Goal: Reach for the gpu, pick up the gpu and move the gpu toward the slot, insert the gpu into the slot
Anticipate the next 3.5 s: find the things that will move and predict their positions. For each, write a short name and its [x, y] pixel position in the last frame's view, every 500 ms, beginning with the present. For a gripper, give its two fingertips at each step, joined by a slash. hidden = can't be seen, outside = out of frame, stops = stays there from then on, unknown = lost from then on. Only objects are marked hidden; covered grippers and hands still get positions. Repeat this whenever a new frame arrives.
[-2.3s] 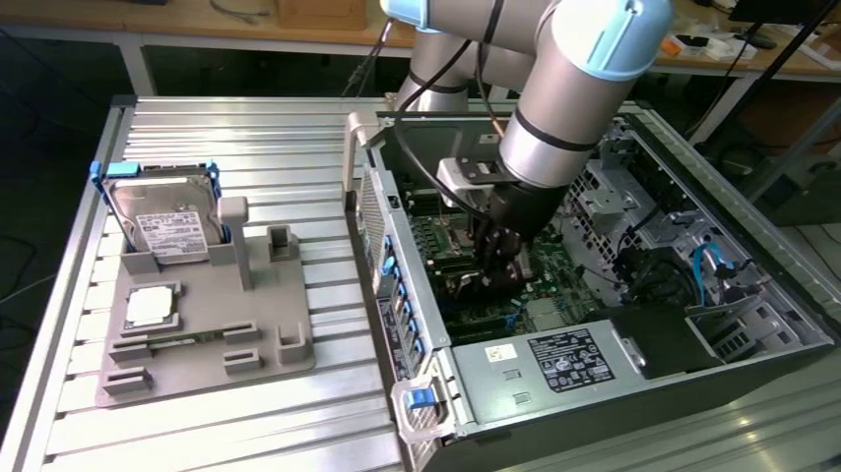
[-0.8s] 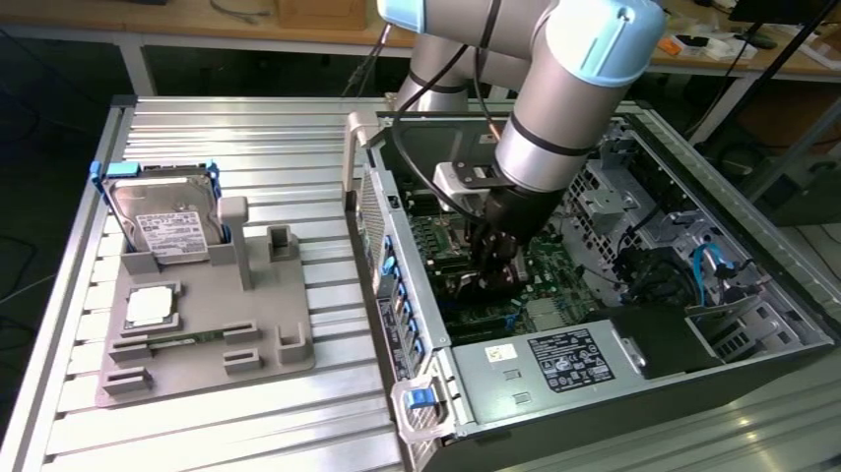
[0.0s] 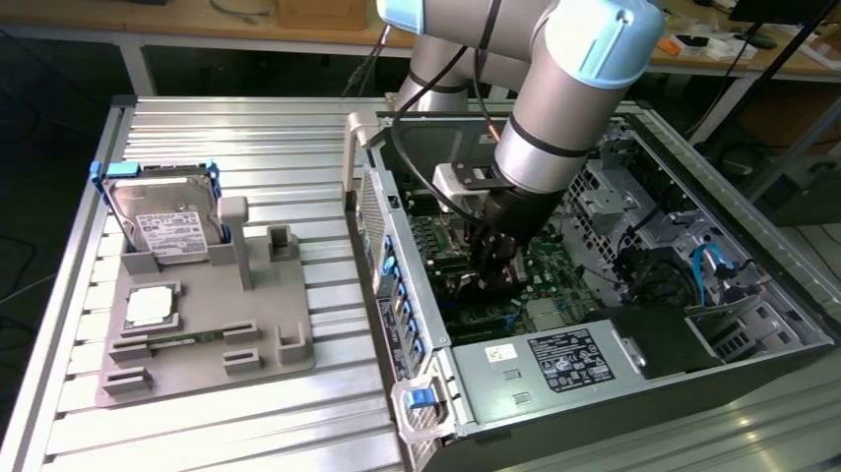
gripper: [469, 282]/[473, 293] [468, 279]/[475, 295] [469, 276]/[476, 292] [472, 271]/[479, 287] [474, 266]/[481, 282] stops

